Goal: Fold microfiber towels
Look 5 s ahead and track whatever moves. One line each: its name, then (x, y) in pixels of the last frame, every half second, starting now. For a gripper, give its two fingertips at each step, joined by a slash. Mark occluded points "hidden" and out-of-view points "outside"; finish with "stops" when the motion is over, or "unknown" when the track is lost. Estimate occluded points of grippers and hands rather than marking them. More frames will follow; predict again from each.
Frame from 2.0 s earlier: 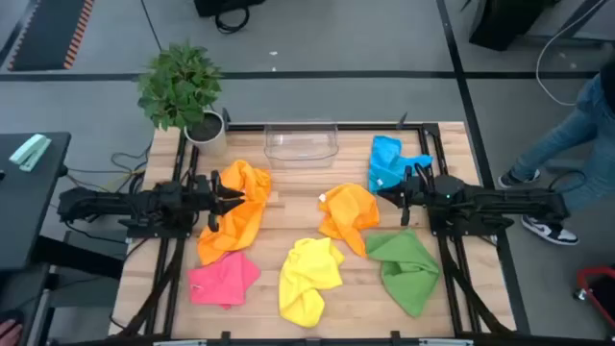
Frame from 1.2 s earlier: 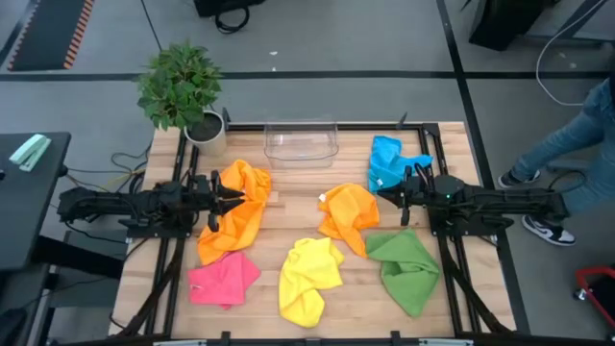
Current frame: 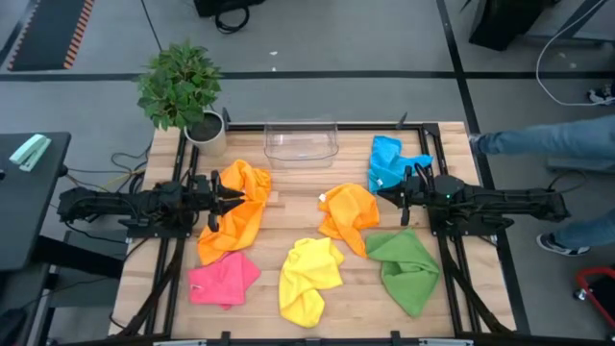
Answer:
robot's left gripper: (246, 195)/(246, 202) (246, 195)/(246, 201) (245, 191)/(245, 194) (244, 187)/(245, 190) (247, 185)/(247, 185) (269, 186)/(270, 190) (288, 215)/(287, 220) (325, 259)/(325, 264) (339, 278)/(338, 289) (337, 279)/(335, 291) (330, 277)/(329, 289)
robot's right gripper: (376, 193)/(377, 191) (376, 193)/(377, 191) (376, 192)/(377, 190) (377, 187)/(377, 186) (379, 178)/(379, 176) (361, 182)/(361, 180) (353, 223)/(353, 220) (375, 260)/(374, 258) stops

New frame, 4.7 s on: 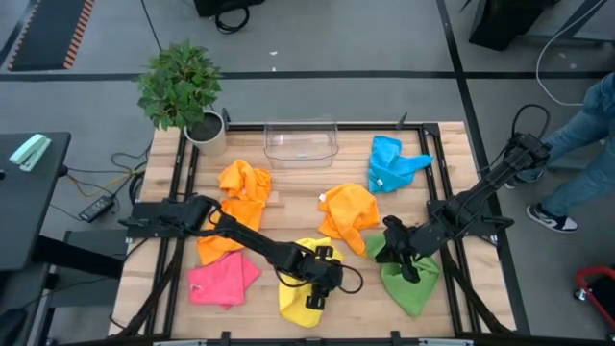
yellow microfiber towel: (308, 279) (308, 279) (309, 280) (305, 277) (297, 272) (294, 271) (294, 271) (297, 269) (298, 244) (289, 203) (286, 203)
robot's left gripper: (333, 277)/(331, 289) (329, 279)/(328, 286) (335, 276)/(335, 277) (309, 259)/(309, 259) (304, 256)/(305, 256) (304, 257)/(304, 258) (305, 256)/(305, 257) (302, 250)/(302, 251) (272, 235)/(272, 236) (245, 176)/(246, 177) (266, 254)/(266, 255)
robot's right gripper: (377, 263)/(376, 259) (377, 263)/(376, 259) (374, 260)/(373, 257) (357, 246)/(356, 238) (342, 253)/(340, 236) (324, 265)/(322, 247) (305, 272)/(305, 254) (308, 262)/(308, 261) (332, 207)/(332, 207) (310, 151)/(310, 151) (329, 227)/(329, 227)

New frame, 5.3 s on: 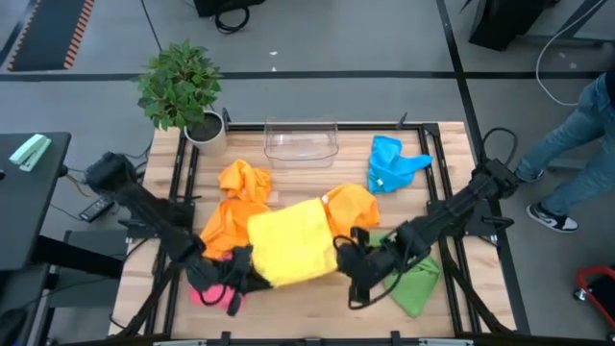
yellow microfiber towel: (292, 243) (291, 253) (291, 250) (292, 247) (292, 244) (292, 244) (292, 243) (292, 242) (292, 264) (295, 281) (295, 286)
robot's left gripper: (270, 294)/(270, 295) (276, 321)/(276, 322) (271, 304)/(270, 319) (298, 283)/(294, 299) (302, 281)/(297, 299) (297, 284)/(293, 299) (296, 274)/(295, 285) (295, 284)/(295, 285) (284, 313)/(284, 313) (290, 337)/(290, 337) (272, 329)/(272, 329)
robot's right gripper: (340, 274)/(340, 274) (341, 278)/(341, 278) (333, 247)/(333, 247) (331, 242)/(331, 242) (331, 242)/(331, 242) (332, 243)/(332, 243) (333, 246)/(333, 246) (333, 246)/(333, 246) (346, 276)/(346, 276) (364, 307)/(364, 307) (321, 264)/(321, 264)

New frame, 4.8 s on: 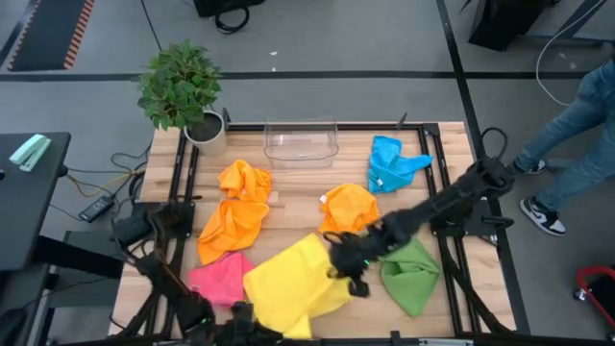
robot's left gripper: (281, 337)/(281, 337) (272, 317)/(272, 317) (273, 311)/(273, 311) (273, 308)/(273, 308) (274, 305)/(274, 305) (274, 302)/(274, 302) (272, 304)/(272, 304) (272, 303)/(272, 303) (274, 300)/(274, 300) (271, 303)/(275, 311) (280, 290)/(284, 310)
robot's right gripper: (336, 276)/(336, 276) (311, 255)/(311, 255) (307, 258)/(307, 248) (322, 256)/(323, 244) (318, 257)/(319, 246) (320, 256)/(320, 253) (315, 241)/(315, 241) (313, 237)/(314, 232) (325, 268)/(325, 256) (329, 266)/(330, 258) (316, 270)/(317, 263)

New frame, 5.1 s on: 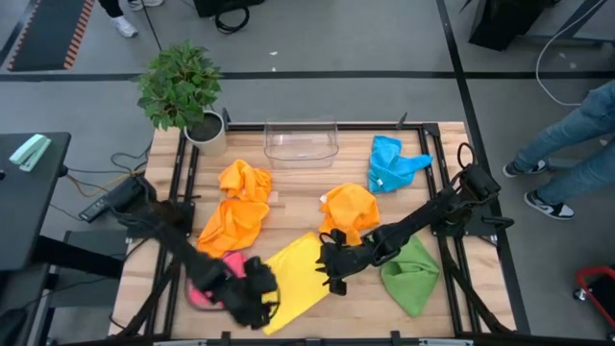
robot's left gripper: (273, 284)/(276, 302) (251, 273)/(258, 283) (253, 276)/(261, 282) (256, 277)/(257, 279) (243, 278)/(243, 278) (242, 274)/(243, 274) (237, 269)/(239, 270) (219, 260)/(231, 271) (251, 249)/(262, 261) (296, 221)/(305, 234) (314, 230)/(310, 248)
robot's right gripper: (317, 270)/(317, 263) (318, 270)/(319, 263) (319, 270)/(320, 263) (320, 269)/(320, 262) (323, 268)/(324, 261) (324, 266)/(324, 260) (325, 265)/(327, 259) (325, 263)/(326, 257) (333, 274)/(336, 269) (340, 278)/(346, 273) (340, 283)/(347, 279)

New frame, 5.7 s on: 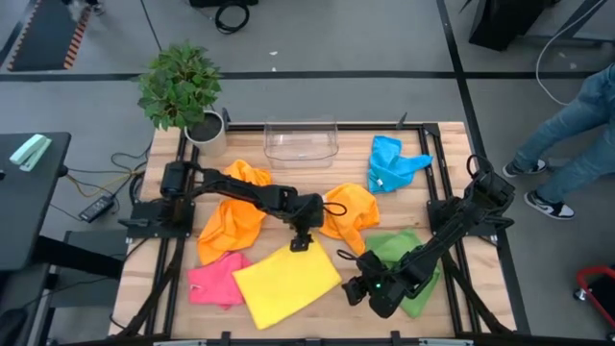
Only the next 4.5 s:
yellow microfiber towel: (286, 281) (286, 281) (289, 274) (289, 273) (288, 274) (289, 274) (298, 259) (311, 248) (317, 271) (310, 284)
robot's left gripper: (313, 228)/(312, 242) (312, 235)/(311, 238) (307, 224)/(307, 225) (303, 226)/(303, 227) (302, 226)/(302, 227) (302, 227)/(302, 227) (305, 216)/(305, 216) (291, 200)/(291, 200) (281, 256)/(281, 257) (287, 257)/(287, 257)
robot's right gripper: (343, 286)/(350, 282) (344, 285)/(352, 280) (342, 280)/(351, 276) (333, 262)/(345, 260) (329, 261)/(341, 260) (337, 258)/(338, 258) (338, 247)/(338, 247) (341, 208)/(341, 208) (344, 260)/(344, 260) (338, 255)/(338, 255)

